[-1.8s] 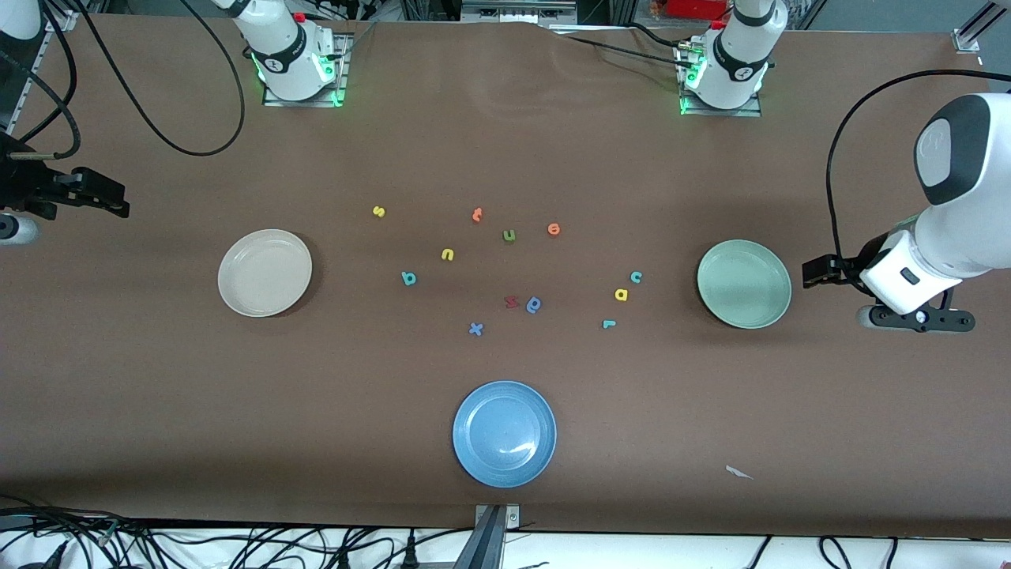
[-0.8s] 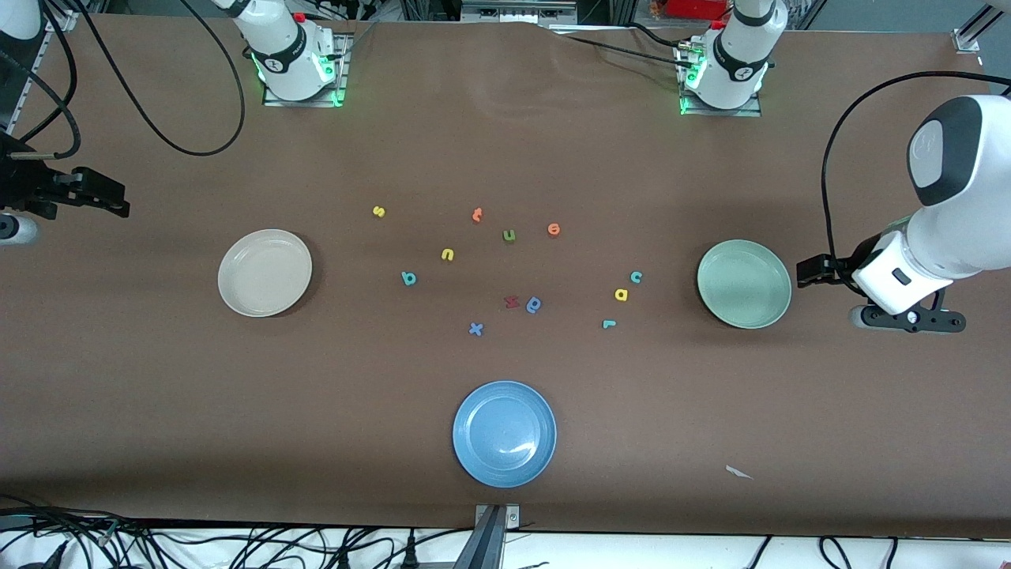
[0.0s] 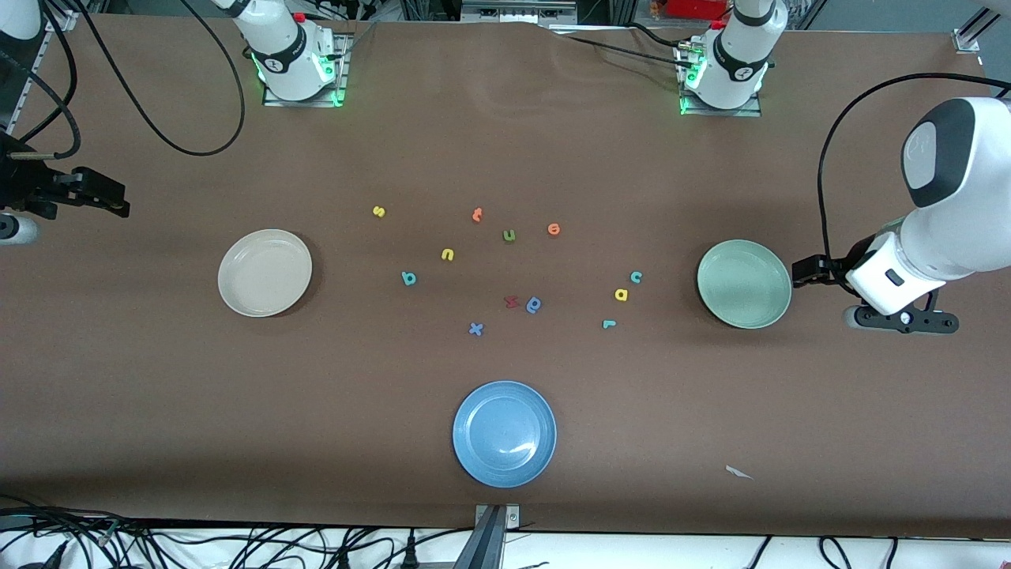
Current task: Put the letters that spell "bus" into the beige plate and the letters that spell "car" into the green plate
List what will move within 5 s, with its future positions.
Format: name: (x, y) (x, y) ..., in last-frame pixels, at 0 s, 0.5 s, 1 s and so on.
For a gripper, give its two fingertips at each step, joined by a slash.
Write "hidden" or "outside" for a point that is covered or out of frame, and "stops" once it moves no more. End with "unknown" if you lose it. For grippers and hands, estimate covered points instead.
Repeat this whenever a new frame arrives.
robot's left gripper: (796, 282)/(851, 286) (794, 282)/(849, 287) (792, 283)/(846, 288) (791, 283)/(845, 288) (788, 283)/(843, 288) (786, 283)/(840, 288) (785, 283)/(839, 288) (785, 283)/(839, 288) (781, 284)/(835, 289) (772, 284)/(825, 289) (728, 281)/(777, 283)

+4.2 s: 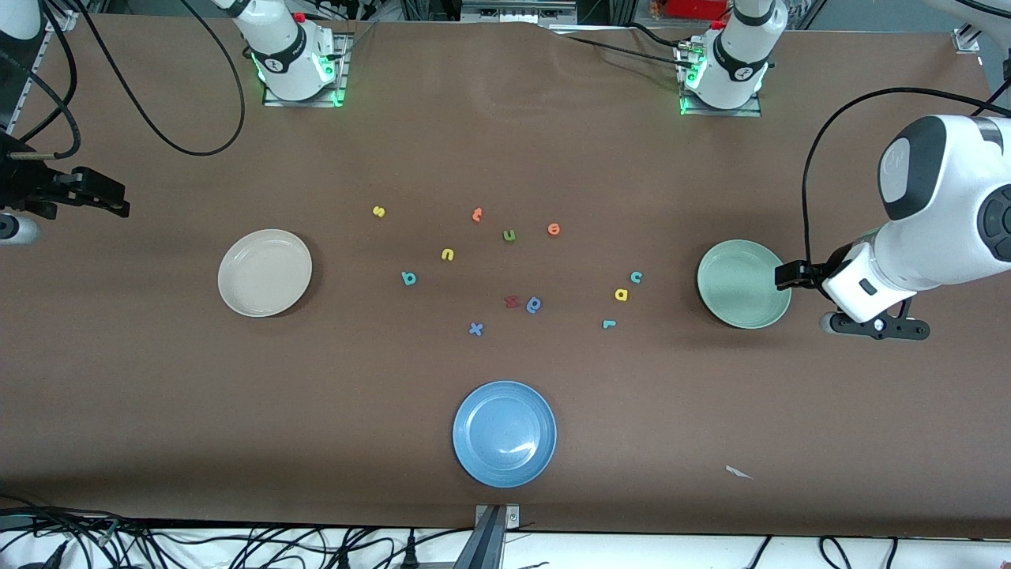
robot's left gripper: (780, 284)/(834, 289) (755, 283)/(806, 287) (711, 281)/(759, 282) (660, 279)/(704, 275) (629, 278)/(668, 273) (630, 277)/(653, 274) (625, 278)/(646, 275) (630, 278)/(640, 276) (630, 280)/(640, 278) (671, 271)/(683, 270) (736, 269)/(748, 269)
robot's right gripper: (59, 213)/(125, 211) (56, 213)/(122, 211) (53, 213)/(119, 212) (55, 213)/(121, 211) (81, 217)/(145, 213) (135, 245)/(192, 237) (224, 255)/(276, 251) (286, 255)/(333, 254) (330, 247)/(373, 246) (345, 232)/(386, 231) (344, 217)/(384, 216)

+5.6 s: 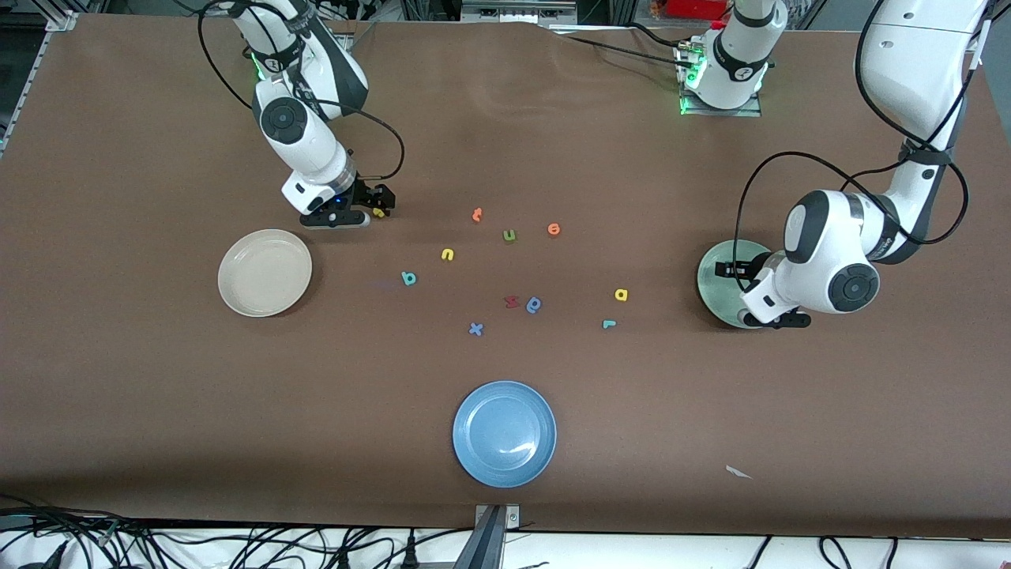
robot's left gripper: (721, 267)/(750, 267) (700, 279)/(738, 277) (644, 296)/(679, 287) (614, 303)/(646, 292) (608, 300)/(638, 290) (606, 297)/(631, 288) (612, 295)/(625, 291) (623, 296)/(635, 292) (693, 286)/(707, 284) (716, 279)/(730, 278) (718, 277)/(734, 276)
robot's right gripper: (346, 214)/(385, 213) (360, 217)/(396, 215) (362, 213)/(397, 211) (374, 208)/(406, 204) (376, 208)/(406, 204) (370, 212)/(400, 208) (373, 213)/(396, 210) (378, 213)/(393, 211) (379, 213)/(391, 212) (368, 215)/(380, 213) (319, 233)/(331, 231)

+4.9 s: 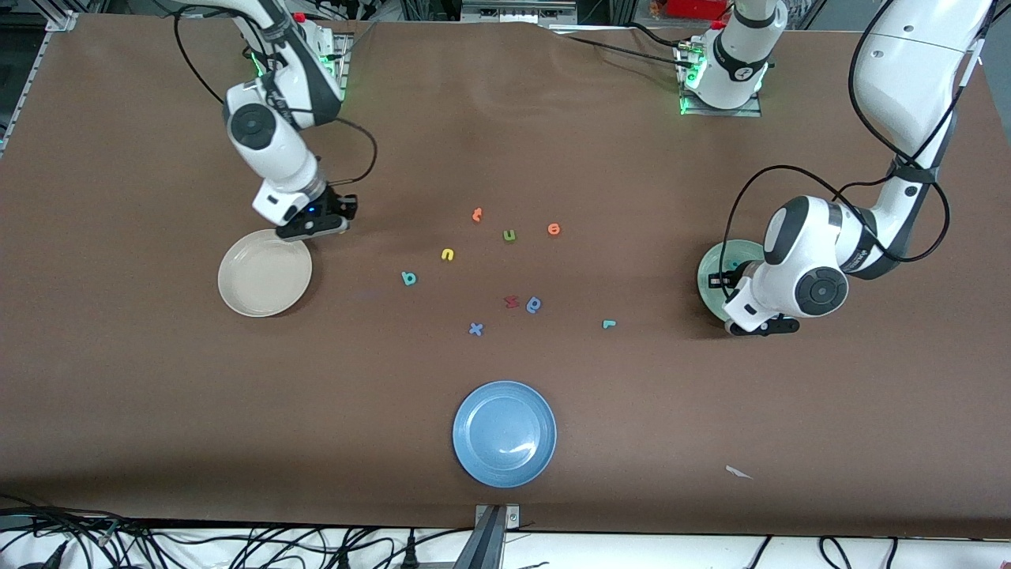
robot's left gripper: (718, 277)/(733, 276) (708, 285)/(745, 282) (679, 310)/(720, 298) (621, 328)/(657, 309) (602, 332)/(636, 314) (594, 334)/(625, 319) (599, 334)/(621, 323) (600, 334)/(620, 322) (601, 333)/(616, 324) stops
robot's right gripper: (334, 228)/(346, 226) (276, 247)/(289, 243) (233, 264)/(245, 259) (234, 279)/(257, 270) (225, 282)/(261, 269) (270, 288)/(310, 274) (317, 289)/(357, 275) (348, 290)/(390, 278) (369, 290)/(411, 282) (384, 291)/(424, 284) (388, 285)/(427, 277)

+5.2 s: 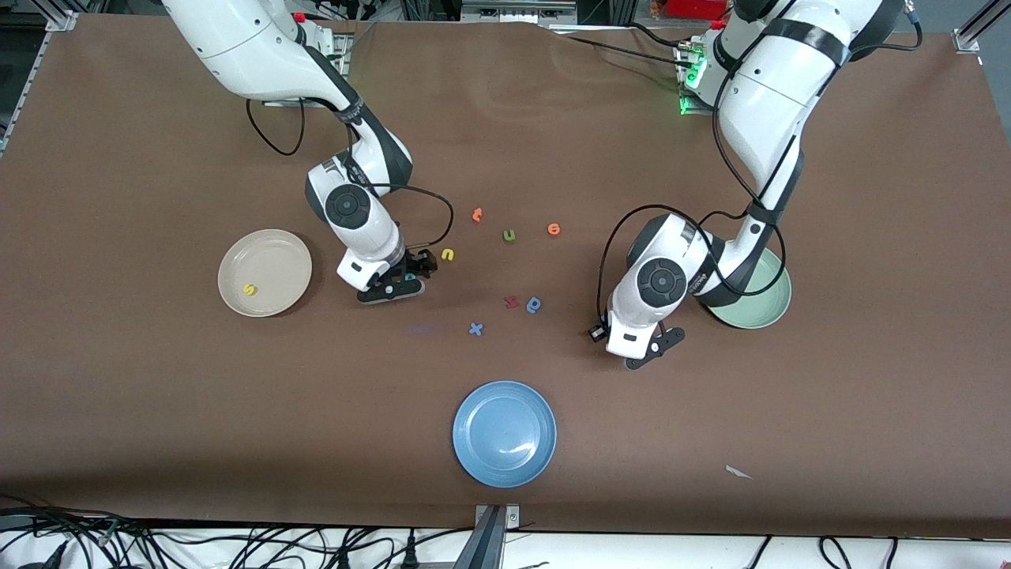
robot's left gripper: (605, 330)/(611, 326) (606, 329)/(610, 327) (629, 318)/(633, 316) (699, 296)/(704, 295) (762, 293)/(766, 293) (759, 295)/(771, 294) (759, 301)/(802, 297) (788, 286)/(840, 282) (802, 272)/(858, 268) (813, 257)/(871, 255) (815, 247)/(873, 245)
robot's right gripper: (387, 282)/(426, 275) (387, 277)/(425, 269) (392, 277)/(424, 269) (395, 277)/(421, 271) (397, 277)/(420, 272) (399, 279)/(422, 274) (403, 281)/(426, 275) (408, 281)/(420, 278) (404, 281)/(416, 278) (336, 282)/(349, 278) (267, 278)/(280, 273)

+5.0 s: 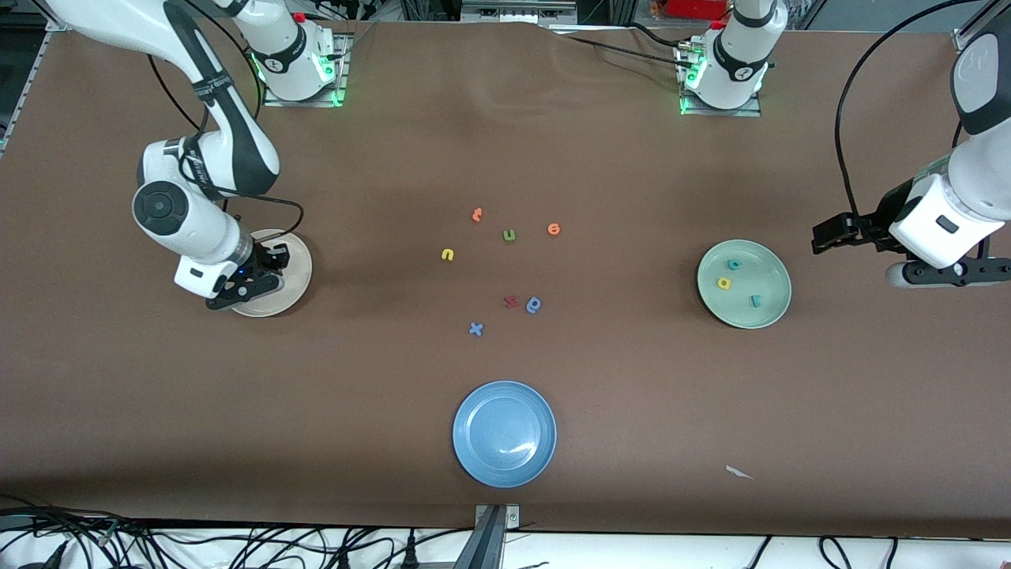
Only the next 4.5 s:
robot's right gripper: (265, 278)/(278, 273) (253, 279)/(289, 266) (322, 275)/(361, 264) (387, 267)/(425, 263) (422, 262)/(460, 265) (430, 259)/(466, 263) (435, 259)/(462, 262) (440, 259)/(458, 261) (446, 259)/(457, 261) (418, 267)/(429, 267)

